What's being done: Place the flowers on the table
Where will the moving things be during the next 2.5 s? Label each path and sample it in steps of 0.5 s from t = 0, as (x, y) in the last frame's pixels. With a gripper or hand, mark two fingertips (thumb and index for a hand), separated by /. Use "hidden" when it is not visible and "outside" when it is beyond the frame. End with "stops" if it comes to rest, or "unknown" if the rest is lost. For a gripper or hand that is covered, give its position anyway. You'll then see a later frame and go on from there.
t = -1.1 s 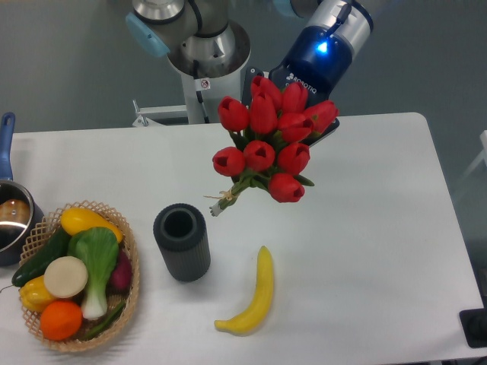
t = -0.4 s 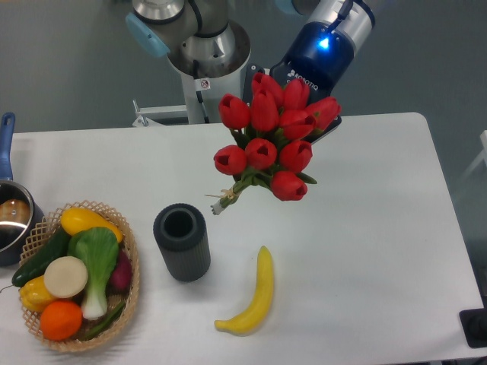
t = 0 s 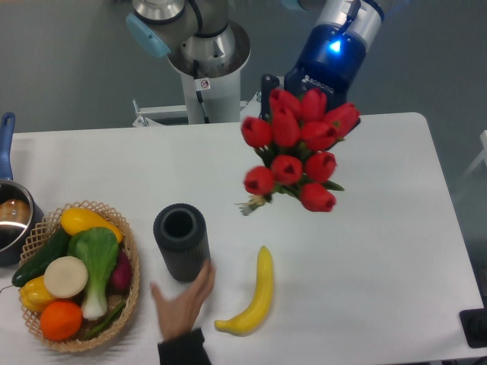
red tulip bouquet: (297, 150) (355, 173) (407, 202) (394, 225) (386, 241) (385, 246)
dark ribbed cylindrical vase: (182, 242) (183, 260) (202, 268) stops
human hand: (153, 285)/(208, 261) (162, 280)/(212, 264) (160, 327)/(212, 311) outside outside outside
gripper: (293, 171)/(268, 159) (350, 179)/(326, 175) (406, 184)/(384, 185) (402, 204)/(383, 204) (389, 225)/(371, 224) (434, 225)/(389, 222)

